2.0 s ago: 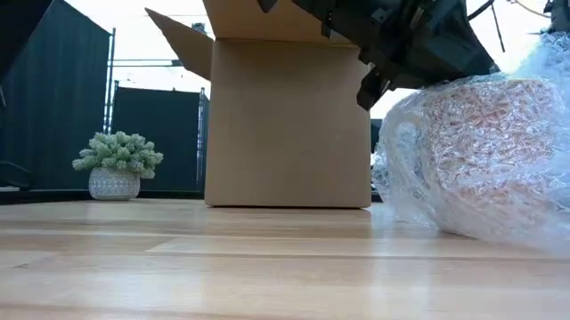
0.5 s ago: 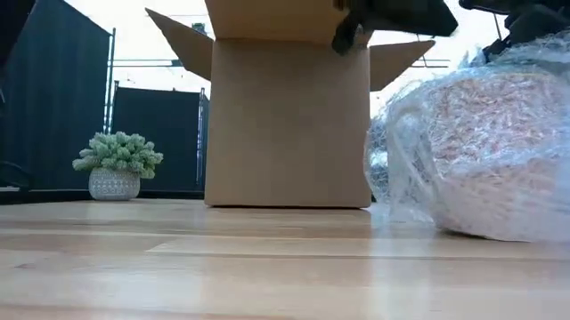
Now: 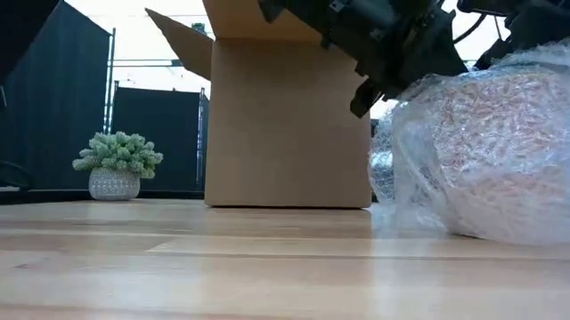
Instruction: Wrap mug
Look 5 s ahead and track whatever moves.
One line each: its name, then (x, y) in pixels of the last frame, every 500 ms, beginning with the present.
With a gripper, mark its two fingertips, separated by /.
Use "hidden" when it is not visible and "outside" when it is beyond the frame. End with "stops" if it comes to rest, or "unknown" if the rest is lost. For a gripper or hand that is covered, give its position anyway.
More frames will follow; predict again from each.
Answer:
bubble wrap sheet: (489, 150) (492, 148) (492, 148) (492, 148) (491, 149) (491, 152) (490, 155) (492, 155) (494, 155) (497, 153) (502, 148)
left gripper: (475, 89)/(463, 94) (481, 87)/(469, 92) (480, 86)/(469, 92) (480, 86)/(468, 91) (479, 85)/(468, 91) (479, 85)/(468, 91) (479, 85)/(468, 91) (431, 78)/(422, 82) (385, 125)/(376, 129) (464, 89)/(453, 94) (468, 98)/(457, 104)
right gripper: (467, 78)/(479, 82) (460, 71)/(472, 76) (475, 67)/(491, 70) (491, 62)/(510, 64) (496, 60)/(517, 61) (462, 69)/(477, 72) (427, 78)/(436, 84) (442, 72)/(450, 77) (448, 69)/(456, 75) (457, 68)/(467, 72) (488, 60)/(508, 62)

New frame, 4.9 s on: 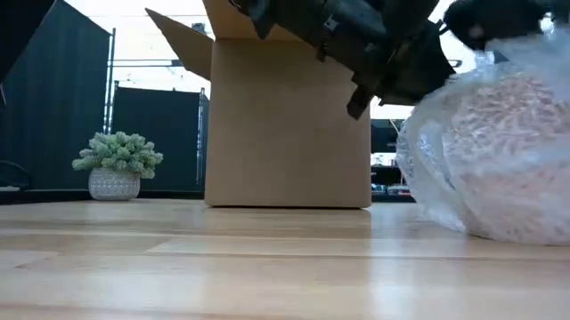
red patterned mug: (507, 156) (507, 156) (508, 156) (509, 156) (509, 156) (510, 156) (514, 155) (520, 155) (526, 157) stops
bubble wrap sheet: (502, 148) (503, 148) (504, 148) (505, 148) (508, 142) (509, 144) (512, 145) (519, 143) (526, 141) (526, 144) (526, 146)
left gripper: (468, 98)/(457, 104) (469, 98)/(459, 104) (471, 98)/(460, 104) (472, 98)/(461, 104) (472, 98)/(461, 104) (472, 97)/(461, 103) (496, 69)/(488, 78) (513, 63)/(504, 73) (511, 85)/(500, 93) (513, 83)/(503, 91) (516, 81)/(506, 90)
right gripper: (488, 60)/(508, 62) outside outside outside outside (499, 59)/(517, 68) (495, 58)/(511, 68) (497, 53)/(513, 63) (500, 51)/(518, 58) (491, 59)/(507, 67) (483, 68)/(496, 75)

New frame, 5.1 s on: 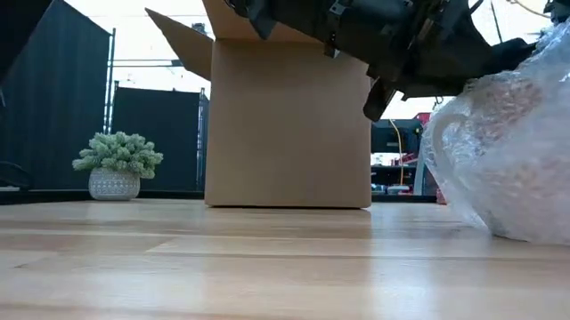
left gripper: (517, 81)/(507, 90) (522, 79)/(512, 88) (526, 78)/(516, 87) (528, 77)/(518, 86) (530, 77)/(520, 86) (534, 76)/(524, 85) (538, 74)/(528, 83) (538, 72)/(528, 81) (538, 72)/(528, 81) (538, 72)/(528, 81) outside
right gripper: (481, 69)/(493, 76) outside outside outside (511, 75)/(552, 71) (500, 76)/(547, 74) (499, 78)/(548, 76) (503, 78)/(550, 76) (531, 71)/(562, 68) (539, 76)/(558, 74) outside

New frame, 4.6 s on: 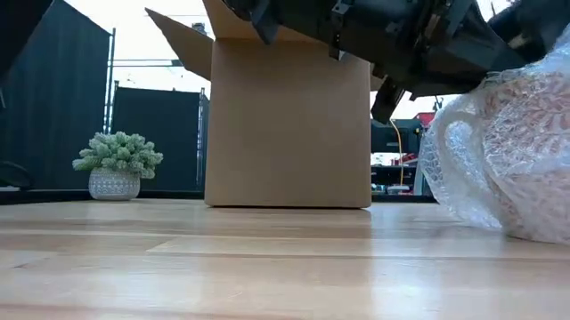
right gripper: (540, 78)/(556, 76) outside outside outside outside outside outside (328, 55)/(342, 59) outside (422, 9)/(427, 11) (442, 57)/(445, 60)

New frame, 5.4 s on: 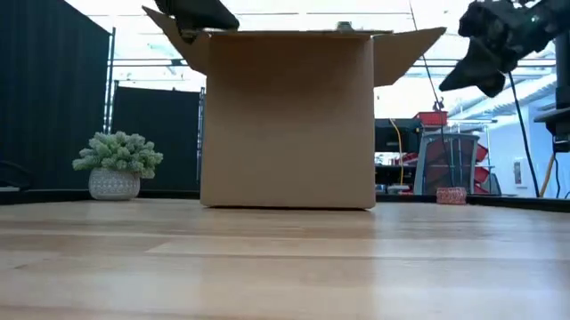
left gripper: (239, 24)/(232, 29) (241, 29)/(235, 36) (243, 26)/(237, 33) (243, 32)/(237, 39) (242, 40)/(237, 47) (237, 55)/(232, 62) (230, 74)/(225, 81) (201, 80)/(197, 87) (169, 84)/(166, 90) (152, 86)/(149, 92) (146, 74)/(145, 81)
right gripper: (439, 87)/(443, 91) (437, 71)/(441, 76) (449, 60)/(452, 65) (445, 69)/(448, 74) (438, 83)/(440, 88) (434, 88)/(437, 94) stops

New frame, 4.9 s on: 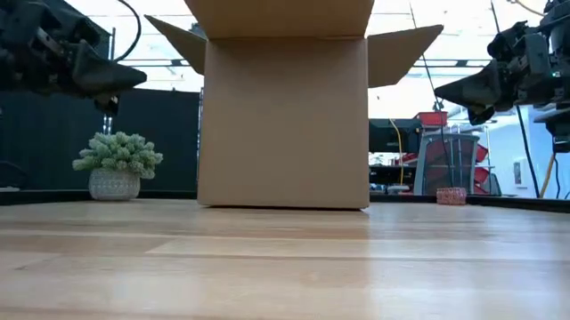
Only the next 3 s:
right gripper: (434, 90)/(436, 95) (436, 85)/(439, 91) (439, 83)/(442, 87) (450, 71)/(456, 71) (457, 63)/(464, 62) stops

